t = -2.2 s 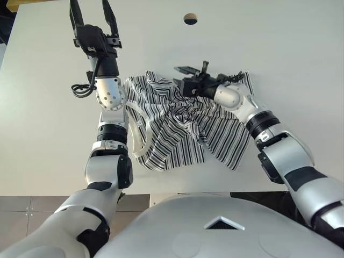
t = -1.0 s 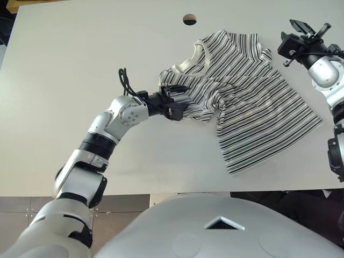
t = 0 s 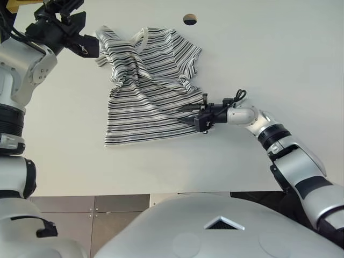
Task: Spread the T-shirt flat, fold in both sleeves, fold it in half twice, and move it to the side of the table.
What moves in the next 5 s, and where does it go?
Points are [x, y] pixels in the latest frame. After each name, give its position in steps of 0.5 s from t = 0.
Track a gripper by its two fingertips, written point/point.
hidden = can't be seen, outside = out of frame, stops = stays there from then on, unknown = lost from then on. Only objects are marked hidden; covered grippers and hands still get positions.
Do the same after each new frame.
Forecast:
black-and-white striped T-shirt: [150, 89] [161, 99] [170, 109] [175, 107] [189, 102] [203, 97] [205, 96] stops
left gripper: [84, 0]/[85, 12] [105, 5]/[108, 27] [123, 8]/[130, 31] [126, 18]/[134, 40] [122, 31]/[134, 48] [119, 44]/[135, 56] [124, 50]/[136, 59] [130, 54]/[138, 60] [137, 58]/[140, 61] [150, 59]/[152, 62] [167, 60]/[170, 63]
right gripper: [177, 119]/[177, 109] [193, 127]/[192, 116] [199, 107]/[199, 93] [202, 58]/[205, 44] [227, 32]/[240, 24] [253, 5]/[274, 4] [254, 0]/[277, 0] [249, 0]/[272, 0] [243, 0]/[267, 0] [241, 0]/[263, 0] [240, 0]/[259, 0]

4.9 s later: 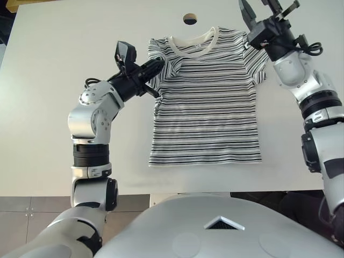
left gripper: [162, 59]/[164, 62] [188, 64]/[190, 67] [195, 66]/[204, 73] [194, 60]/[205, 68] [194, 53]/[207, 64] [193, 47]/[209, 60] [193, 47]/[209, 60] [193, 48]/[208, 59] [191, 46]/[205, 56] [174, 51]/[188, 69] [145, 98]/[146, 122]
right gripper: [239, 0]/[260, 0] [241, 2]/[257, 0] [267, 6]/[281, 0] [264, 26]/[274, 21] [261, 46]/[267, 42] [259, 66]/[260, 63] [247, 62]/[249, 59] [237, 60]/[239, 56] [229, 65]/[230, 60] [236, 80]/[240, 69] [268, 127]/[271, 115]

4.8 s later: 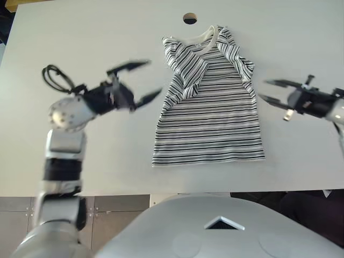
black-and-white striped T-shirt: [208, 101] [208, 102] [208, 102] [208, 103] [210, 110] [211, 108] [212, 94] [206, 75] [205, 78] [205, 79] [206, 84]
left gripper: [150, 62]/[162, 89] [144, 135]/[136, 155] [165, 143]/[156, 158] [169, 153]/[166, 162] [170, 163]/[168, 169] [171, 145]/[170, 148] [171, 84]/[171, 87] [156, 41]/[158, 45] [161, 52]/[162, 54] [173, 64]/[175, 73] [187, 88]/[185, 95]
right gripper: [258, 95]/[264, 81] [275, 158]/[272, 148] [258, 152]/[253, 145] [249, 155]/[247, 151] [255, 156]/[254, 151] [259, 138]/[259, 132] [260, 89]/[261, 84] [254, 47]/[255, 43] [242, 46]/[245, 41] [232, 48]/[235, 39] [229, 74]/[230, 65]

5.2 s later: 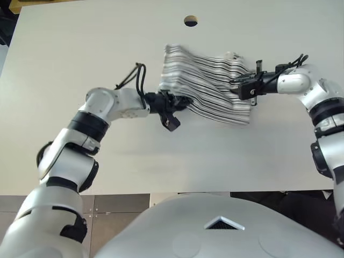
black-and-white striped T-shirt: [206, 86] [212, 105] [213, 109] [213, 109] [213, 109] [213, 109] [211, 126] [211, 124] [211, 116] [212, 109] [210, 105]
left gripper: [193, 101]/[189, 105] [185, 88]/[181, 91] [166, 111]/[164, 126] [183, 128]/[177, 147] [195, 131]/[190, 145] [194, 131]/[191, 134] [186, 151]/[184, 157] [183, 137]/[182, 145] [180, 114]/[180, 124] [178, 91]/[178, 104] [139, 58]/[148, 60]
right gripper: [230, 90]/[229, 82] [213, 115]/[212, 106] [254, 135]/[255, 118] [259, 132]/[257, 118] [242, 133]/[238, 120] [238, 132]/[235, 128] [244, 148]/[242, 140] [244, 135]/[243, 124] [241, 114]/[242, 101] [239, 93]/[242, 78] [229, 55]/[239, 42]

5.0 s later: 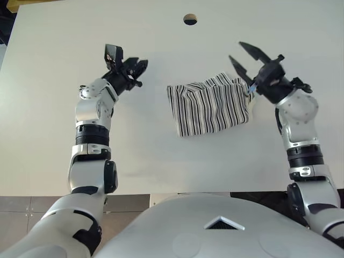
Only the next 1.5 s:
black-and-white striped T-shirt: [210, 105] [246, 97] [282, 89] [310, 82]
left gripper: [139, 58]/[148, 60] [140, 37]/[151, 39] [141, 17]/[154, 17] [141, 0]/[156, 0]

